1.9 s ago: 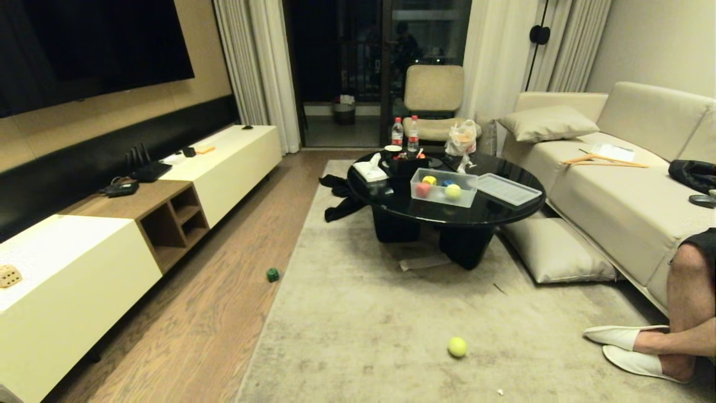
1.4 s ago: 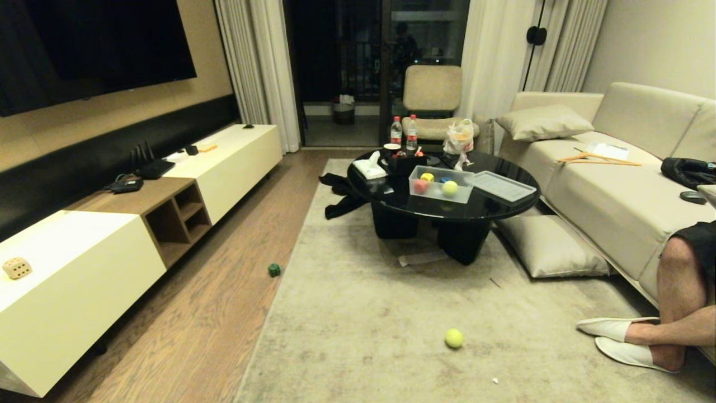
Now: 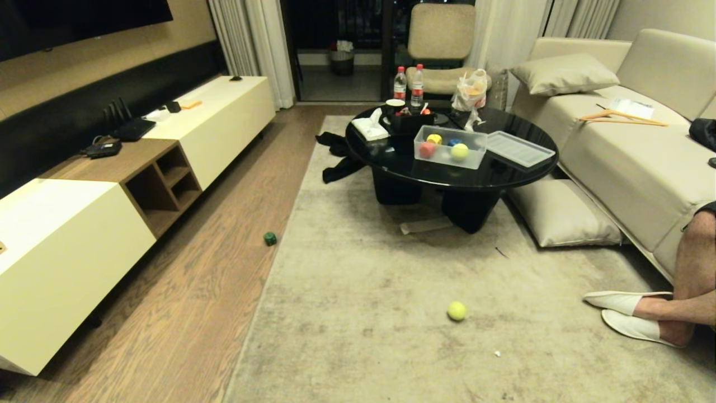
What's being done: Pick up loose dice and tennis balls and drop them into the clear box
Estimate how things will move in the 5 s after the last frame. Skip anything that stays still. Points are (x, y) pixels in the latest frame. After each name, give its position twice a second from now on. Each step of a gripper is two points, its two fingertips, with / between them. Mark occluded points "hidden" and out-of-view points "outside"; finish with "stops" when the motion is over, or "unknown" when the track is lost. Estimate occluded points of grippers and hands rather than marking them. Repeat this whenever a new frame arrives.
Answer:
yellow tennis ball: (456, 311) (460, 293) (464, 275) (468, 257) (474, 240) (482, 222) (491, 204) (504, 185) (520, 164) (540, 141) (552, 130)

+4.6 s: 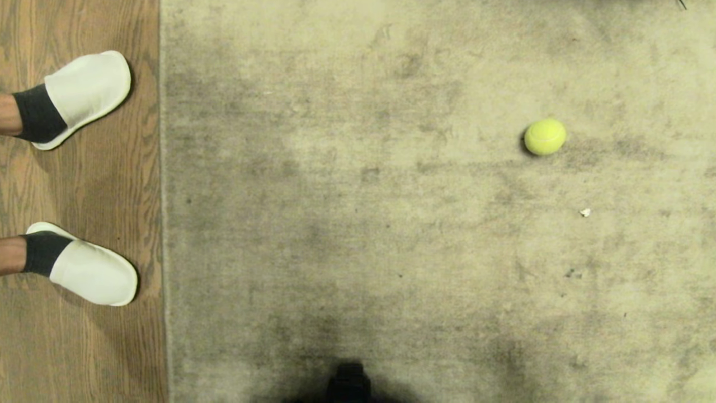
robot's right gripper: outside outside outside (655, 229)/(656, 229) (611, 186)/(620, 187) (584, 167)/(627, 172) (564, 156)/(614, 162) (554, 140)/(606, 146) (547, 133)/(600, 140) (541, 129)/(593, 136) (540, 126)/(591, 133)

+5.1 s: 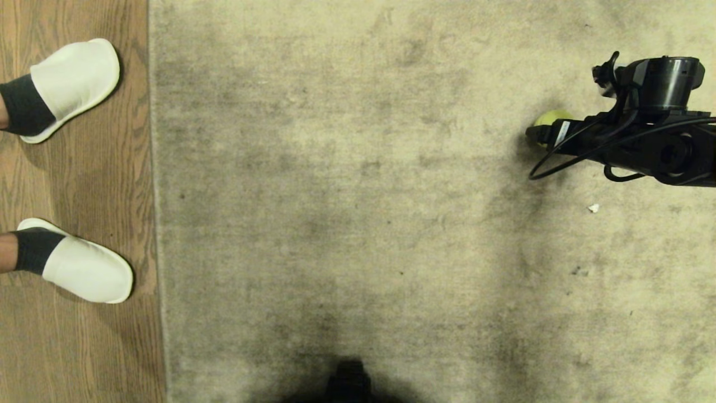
yellow tennis ball: (553, 129) (553, 129) (553, 129) (554, 129) (579, 121) (616, 109) (652, 97) (683, 233) (709, 351) hidden hidden
robot's right gripper: (539, 126)/(591, 132) (538, 124)/(589, 131) (538, 120)/(589, 127) (546, 122)/(578, 127) (552, 123)/(579, 127) (603, 81)/(637, 86) (660, 95)/(702, 103) outside (715, 356)/outside outside outside

